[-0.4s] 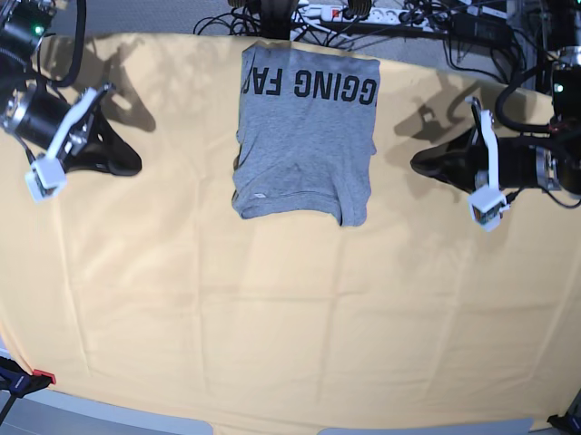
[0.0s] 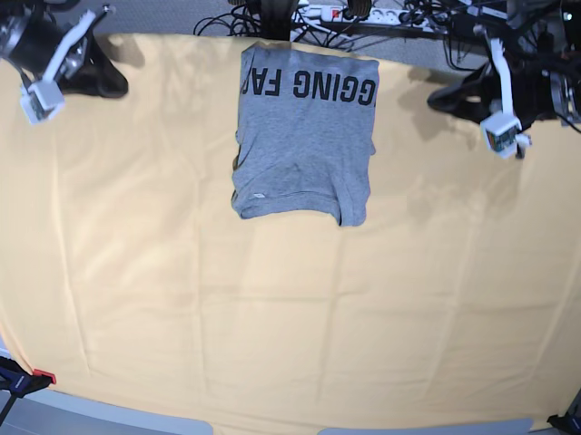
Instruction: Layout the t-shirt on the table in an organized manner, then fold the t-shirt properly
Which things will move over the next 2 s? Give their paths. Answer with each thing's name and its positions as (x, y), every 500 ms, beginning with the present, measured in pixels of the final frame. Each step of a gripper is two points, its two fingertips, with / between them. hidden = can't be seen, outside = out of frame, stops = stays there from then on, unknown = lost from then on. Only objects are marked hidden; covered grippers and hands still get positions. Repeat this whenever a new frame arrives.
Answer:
robot's left gripper: (434, 102)/(434, 102) outside outside outside (375, 24)/(375, 24)
robot's right gripper: (124, 90)/(123, 91) outside outside outside (217, 14)/(216, 14)

